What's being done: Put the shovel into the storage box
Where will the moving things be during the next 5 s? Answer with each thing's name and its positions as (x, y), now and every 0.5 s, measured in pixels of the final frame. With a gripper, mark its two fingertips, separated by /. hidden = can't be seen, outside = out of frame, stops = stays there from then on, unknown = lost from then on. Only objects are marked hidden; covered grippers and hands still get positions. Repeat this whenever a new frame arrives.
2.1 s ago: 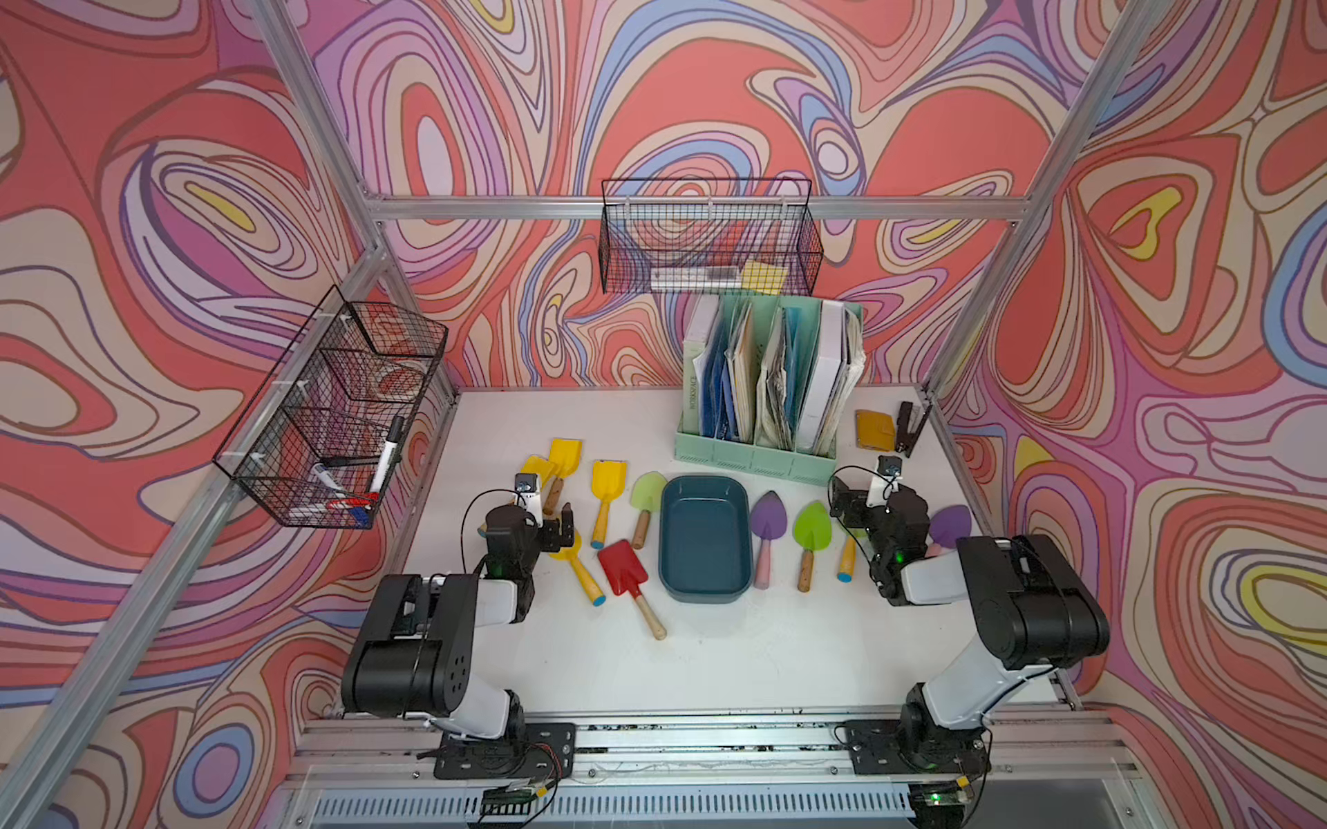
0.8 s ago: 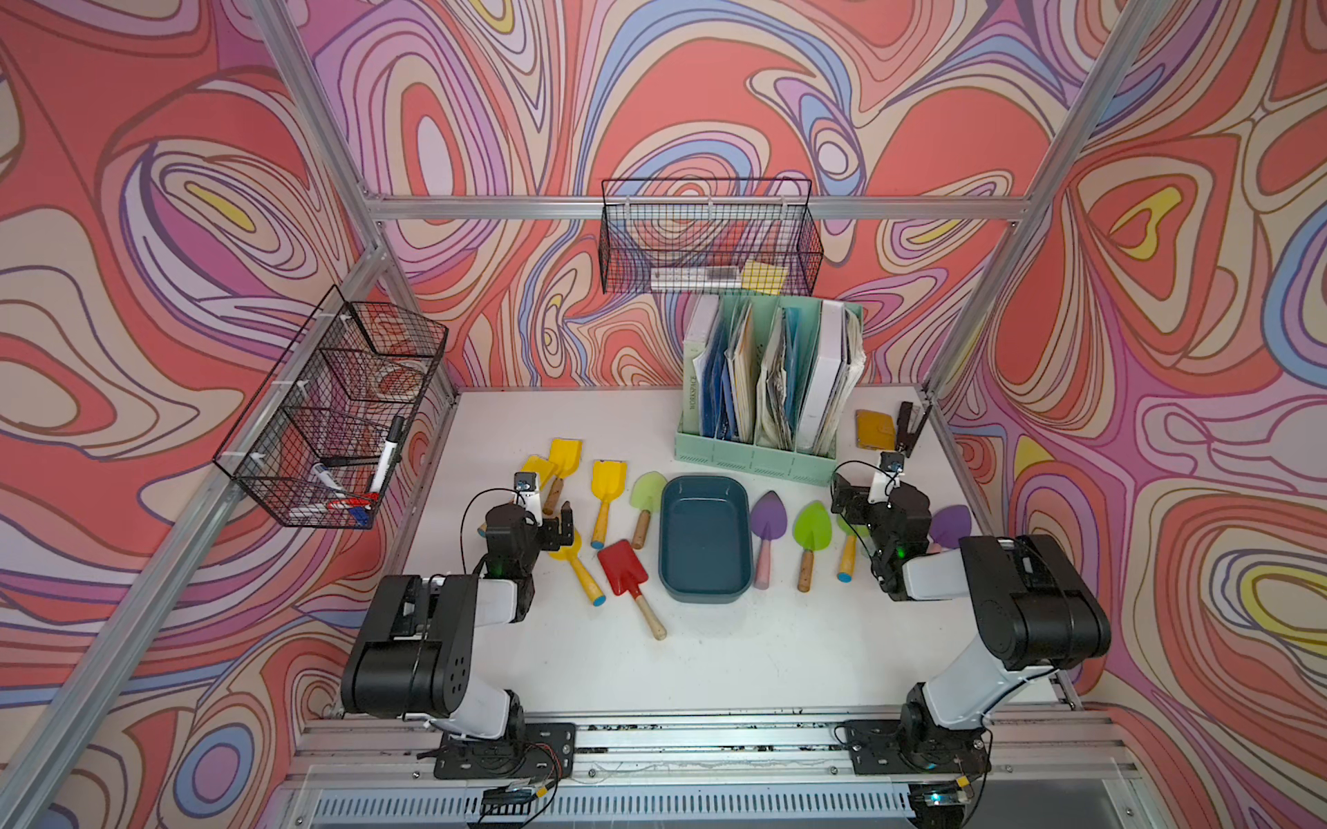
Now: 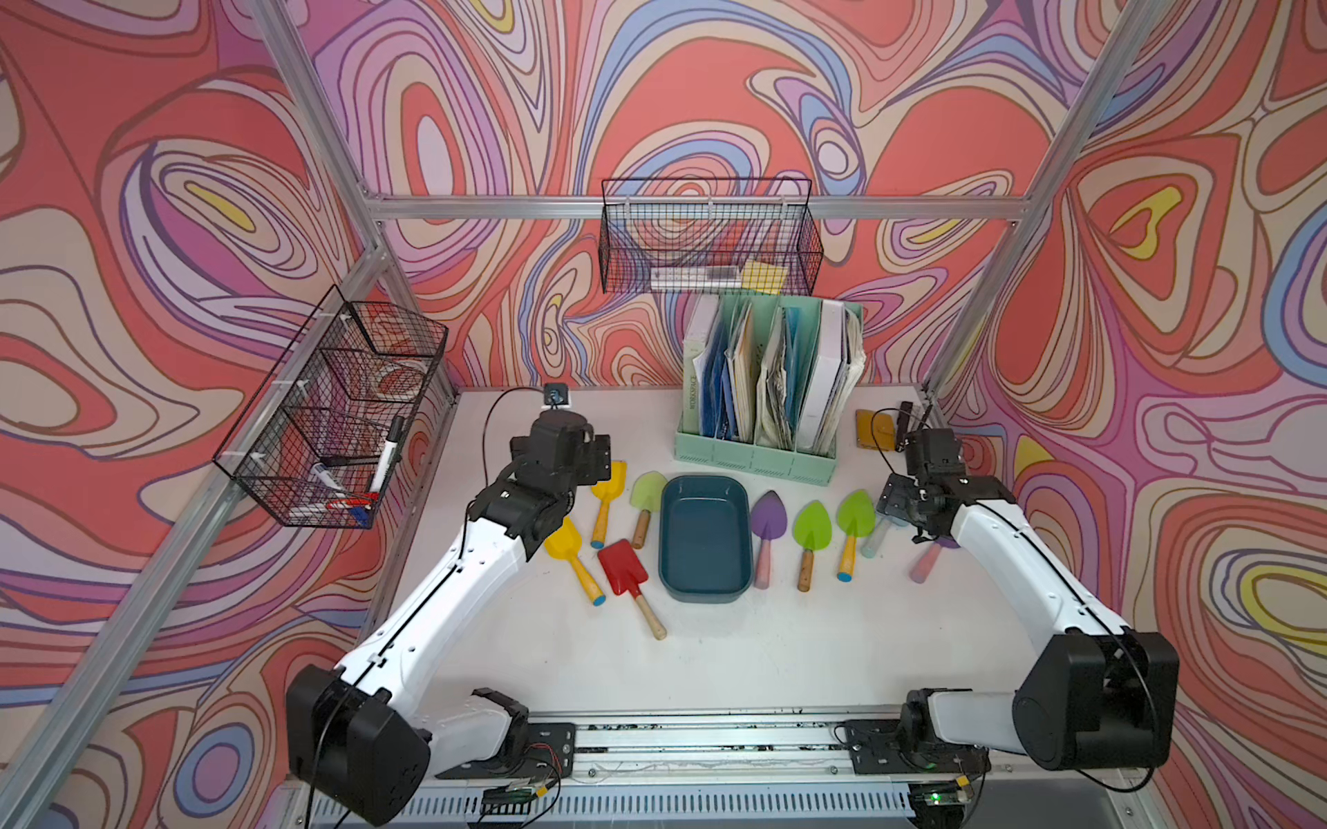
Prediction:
purple shovel with pink handle: (941, 541) (941, 541) (941, 541) (941, 541) (936, 533) (910, 496) (884, 459) (812, 460) (742, 468) (733, 468) (729, 471)
robot's left gripper: (537, 441)/(595, 440) (587, 498)/(644, 504) (583, 513)/(640, 520) (598, 517)/(653, 523) (601, 520)/(656, 527) (616, 518)/(668, 525) (660, 501)/(707, 505) (693, 484)/(727, 483) (696, 478)/(722, 476) (702, 463)/(719, 462) (712, 463)/(717, 462)
robot's right gripper: (894, 499)/(941, 518) (912, 545)/(962, 569) (908, 568)/(949, 597) (911, 562)/(943, 585) (911, 565)/(924, 575) (918, 566)/(929, 574) (899, 507)/(913, 512) (768, 539)/(782, 536) (755, 534)/(767, 531) (743, 538)/(756, 534) (739, 538)/(752, 534)

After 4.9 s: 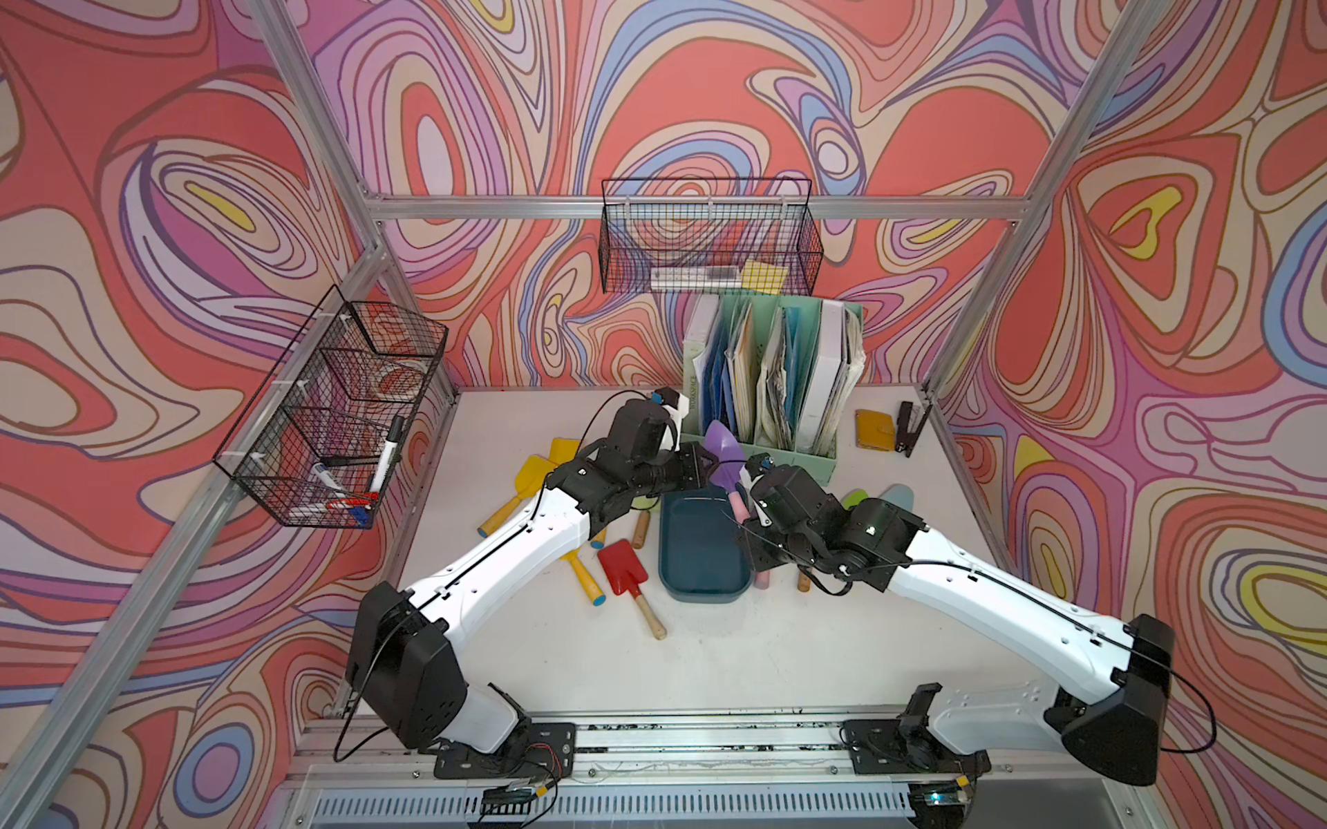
purple shovel with pink handle: (730, 468) (726, 481) (722, 493) (717, 522) (719, 528) (721, 535) (721, 541) stops
robot's left gripper: (710, 464)/(719, 462) (715, 462)/(717, 462) (705, 472)/(707, 472) (706, 495)/(707, 495) (709, 503)/(711, 503) (712, 515)/(714, 515) (711, 520)/(718, 520) (699, 520)/(727, 521) (705, 492)/(739, 493) (705, 493)/(742, 497) (704, 503)/(740, 508)
robot's right gripper: (740, 538)/(752, 534) (739, 539)/(752, 536) (736, 539)/(783, 530) (776, 553)/(825, 549) (775, 558)/(823, 554) (769, 558)/(817, 553) (769, 560)/(816, 555) (769, 560)/(817, 556) (823, 542)/(871, 555) (852, 542)/(893, 560) (858, 536)/(892, 555)

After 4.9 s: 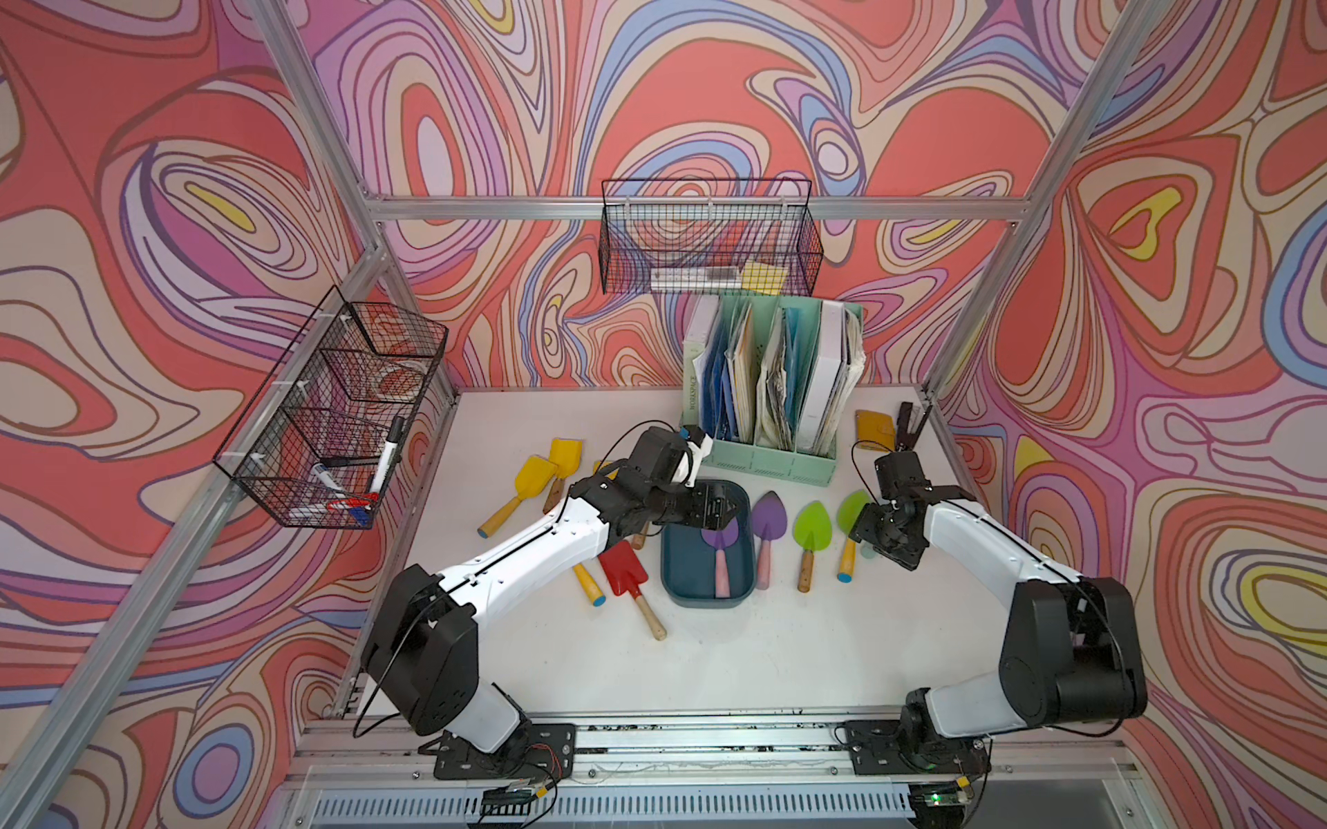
light blue shovel: (887, 516) hidden hidden (889, 483) (842, 485) (792, 501) (778, 505) (776, 498) (760, 503) (733, 517) (713, 527)
robot's left gripper: (704, 503)/(740, 508) (704, 503)/(740, 508) (705, 504)/(742, 509) (717, 505)/(753, 508) (744, 483)/(779, 480) (756, 477)/(784, 472) (757, 485)/(772, 483) (763, 482)/(764, 482) (757, 488)/(758, 488) (718, 491)/(719, 490) (704, 503)/(706, 503)
robot's right gripper: (860, 536)/(895, 555) (860, 538)/(886, 554) (866, 545)/(878, 551) (883, 531)/(896, 538) (844, 525)/(856, 528) (788, 550)/(800, 550) (777, 544)/(790, 544) (774, 542)/(787, 542) stops

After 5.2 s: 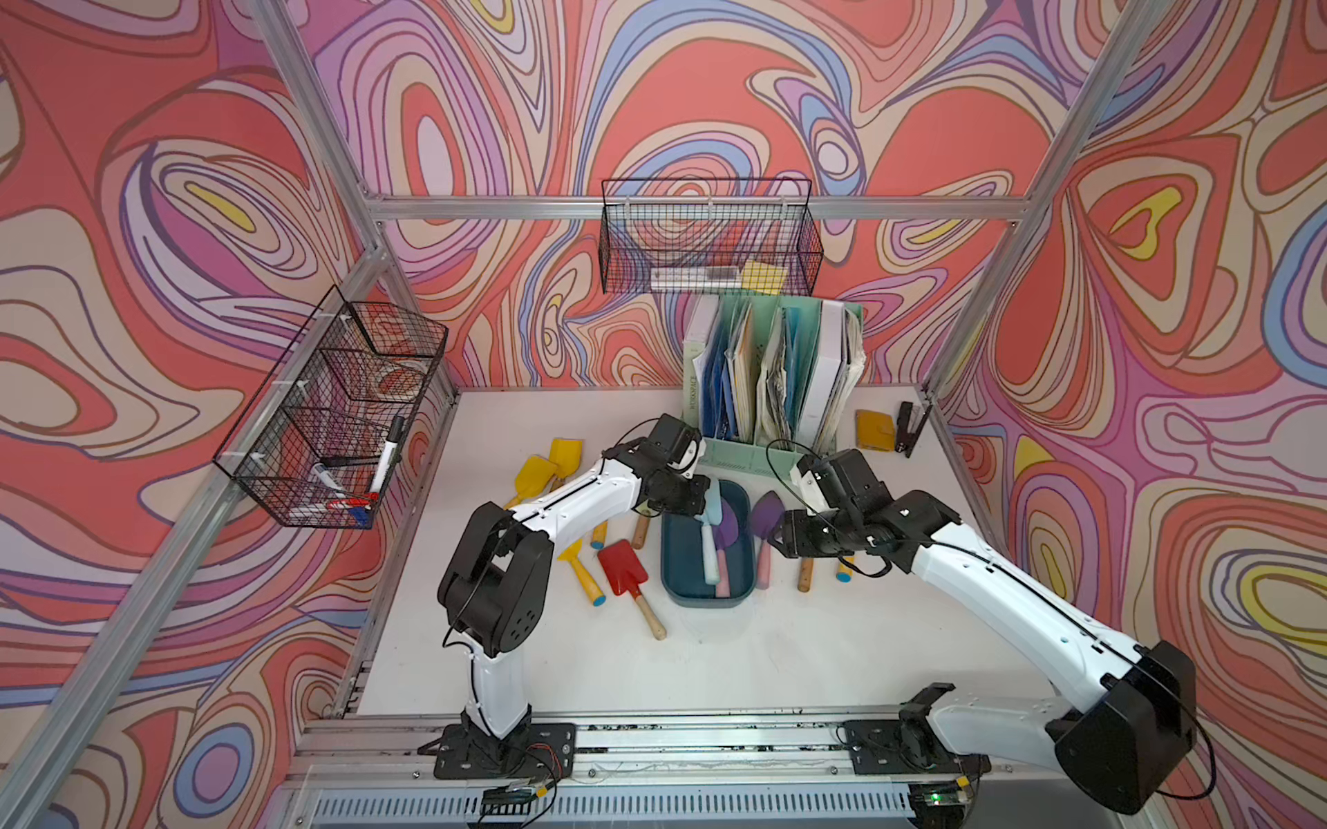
green shovel with yellow handle: (852, 531) (852, 531) (852, 531) (852, 531) (852, 531) (852, 531) (852, 531) (852, 531) (852, 531) (841, 524) (814, 506)
robot's left gripper: (702, 504)/(703, 505) (703, 506)/(705, 506) (701, 517)/(703, 517) (690, 519)/(709, 522) (686, 510)/(717, 516) (691, 503)/(729, 511) (702, 494)/(742, 499) (705, 500)/(745, 504) (705, 500)/(746, 504) (712, 504)/(752, 508) (724, 499)/(761, 500)
robot's right gripper: (771, 539)/(796, 539) (773, 545)/(797, 545) (773, 548)/(797, 548) (773, 548)/(796, 548) (776, 548)/(801, 549) (822, 557)/(850, 564) (846, 565)/(871, 577) (839, 561)/(864, 572) (838, 564)/(850, 570) (847, 560)/(860, 565) (821, 552)/(834, 554)

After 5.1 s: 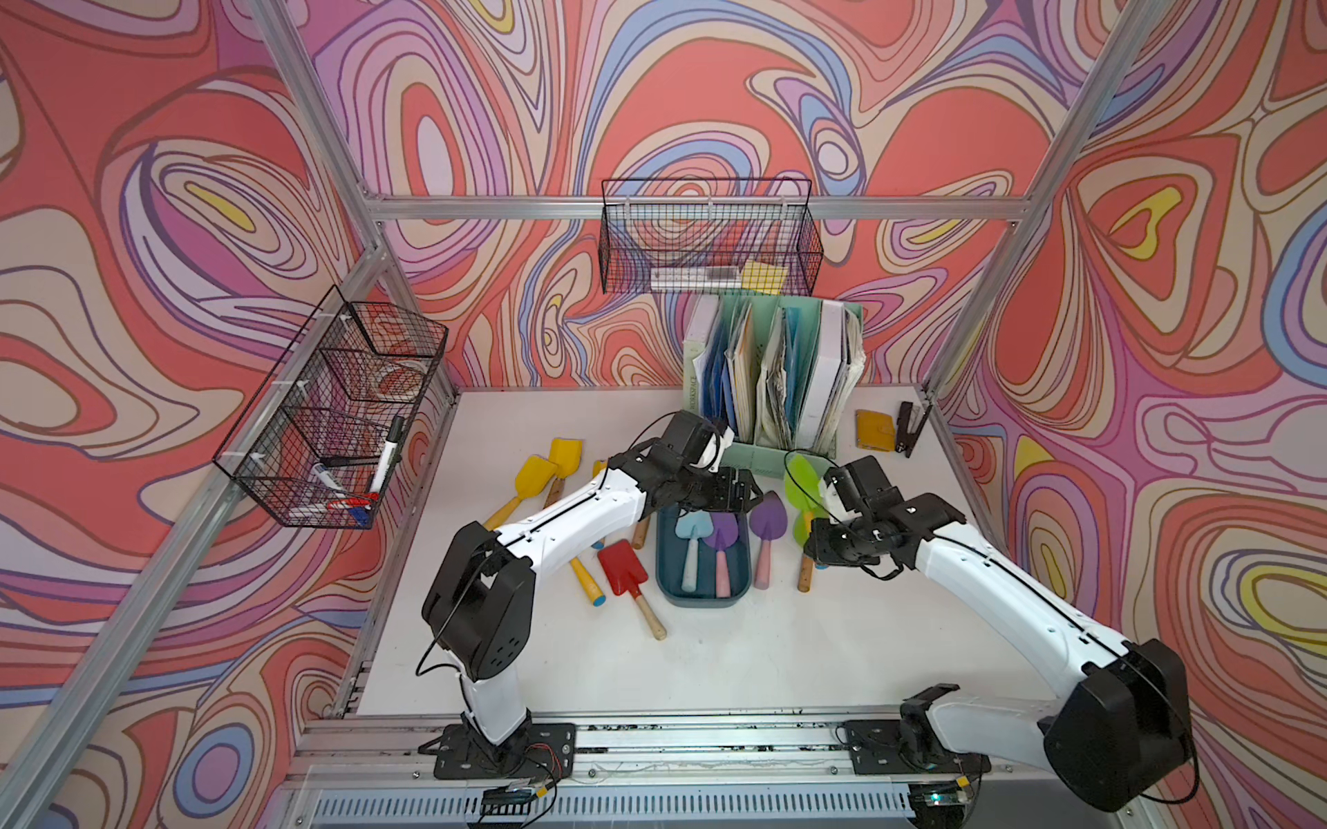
green shovel with yellow handle: (811, 504) (769, 504) (755, 506) (751, 511) (747, 515) (725, 524) (709, 523) (706, 535) (705, 546) stops
robot's left gripper: (725, 498)/(762, 499) (723, 497)/(757, 496) (729, 493)/(747, 492) (741, 488)/(742, 488) (738, 492)/(739, 492) (709, 501)/(711, 501) (697, 502)/(699, 502) (694, 517)/(696, 517) (684, 523)/(706, 523) (683, 518)/(711, 518) (688, 506)/(719, 508)
robot's right gripper: (810, 550)/(823, 551) (773, 550)/(785, 549) (758, 554)/(770, 552) (756, 555)/(769, 554) (748, 552)/(770, 551) (747, 546)/(779, 544) (748, 545)/(778, 544) (749, 549)/(779, 548) (750, 554)/(780, 553) (756, 552)/(787, 553) (778, 560)/(809, 564)

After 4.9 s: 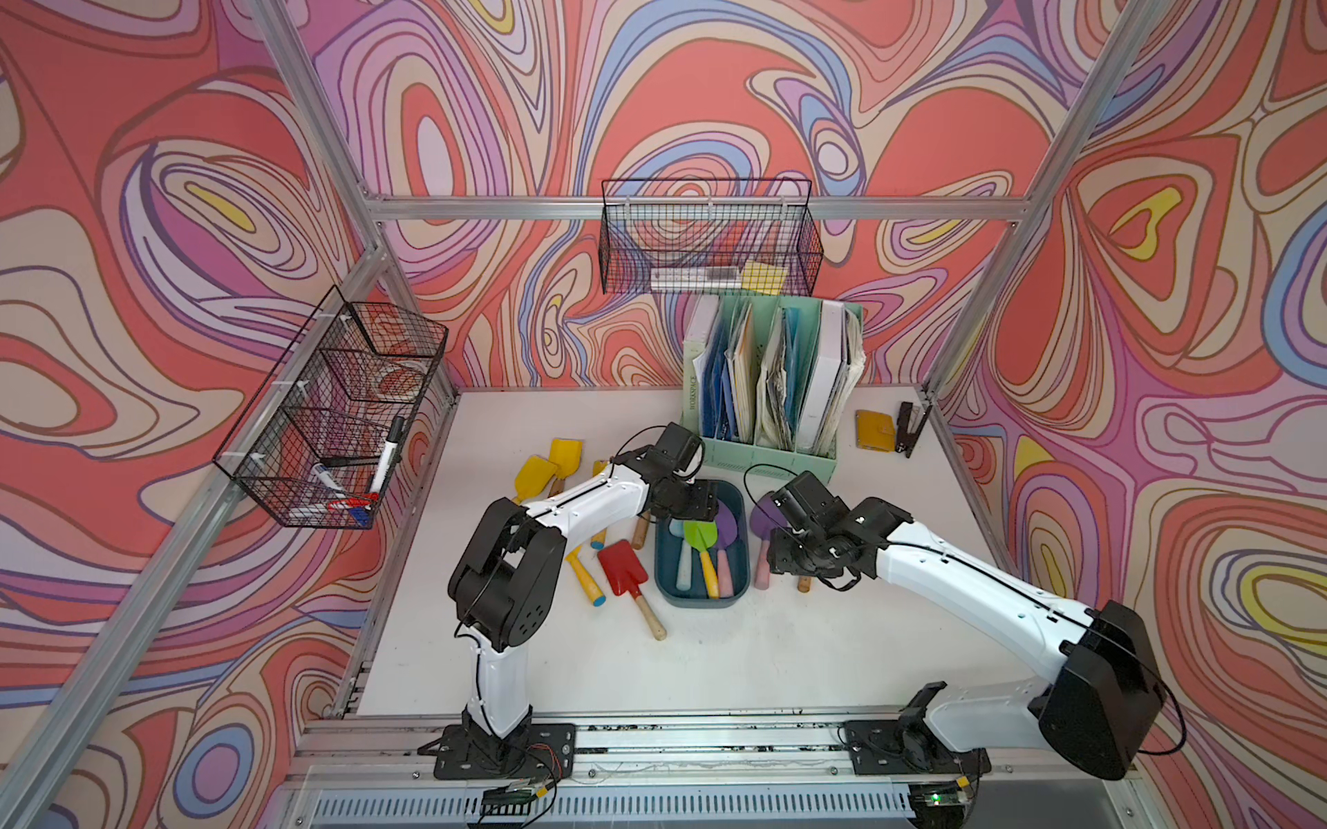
green shovel with wooden handle: (811, 541) (811, 541) (811, 541) (811, 541) (808, 540) (791, 528) (762, 526) (759, 522) (757, 524) (744, 529) (715, 522)
robot's left gripper: (687, 509)/(718, 510) (696, 491)/(730, 493) (699, 500)/(733, 503) (700, 500)/(734, 503) (712, 503)/(744, 504) (727, 507)/(756, 508) (737, 504)/(758, 504) (741, 503)/(747, 503) (748, 500)/(749, 500) (738, 504)/(740, 504) (703, 497)/(704, 497)
robot's right gripper: (771, 556)/(803, 560) (802, 571)/(829, 579) (798, 571)/(817, 576) (800, 573)/(811, 576) (803, 571)/(814, 574) (785, 564)/(797, 565) (760, 565)/(771, 565) (758, 563)/(769, 563) (757, 563)/(768, 563) (750, 556)/(774, 556) (755, 560)/(779, 559)

